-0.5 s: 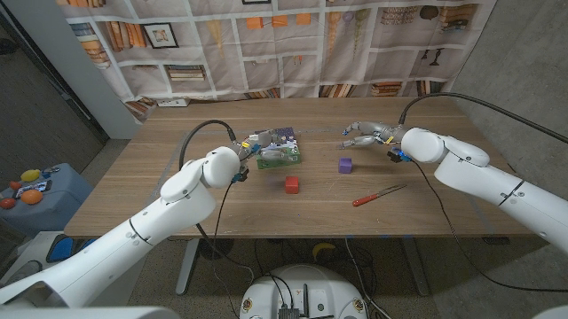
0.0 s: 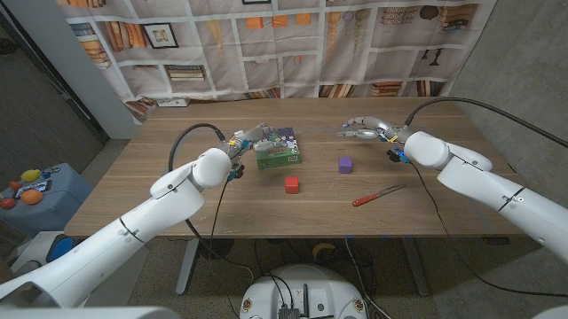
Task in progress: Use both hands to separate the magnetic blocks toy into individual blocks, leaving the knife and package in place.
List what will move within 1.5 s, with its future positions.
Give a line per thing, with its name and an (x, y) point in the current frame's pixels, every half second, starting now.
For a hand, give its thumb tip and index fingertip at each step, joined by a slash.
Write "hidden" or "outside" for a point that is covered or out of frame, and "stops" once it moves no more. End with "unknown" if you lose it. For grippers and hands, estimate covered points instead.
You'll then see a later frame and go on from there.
left robot hand: (274, 144)/(274, 128) (280, 134)/(270, 122) (273, 121)/(265, 114) (264, 116)/(256, 111)
right robot hand: (337, 134)/(343, 125) (341, 124)/(344, 118) (351, 114)/(354, 111) (365, 124)/(361, 108)

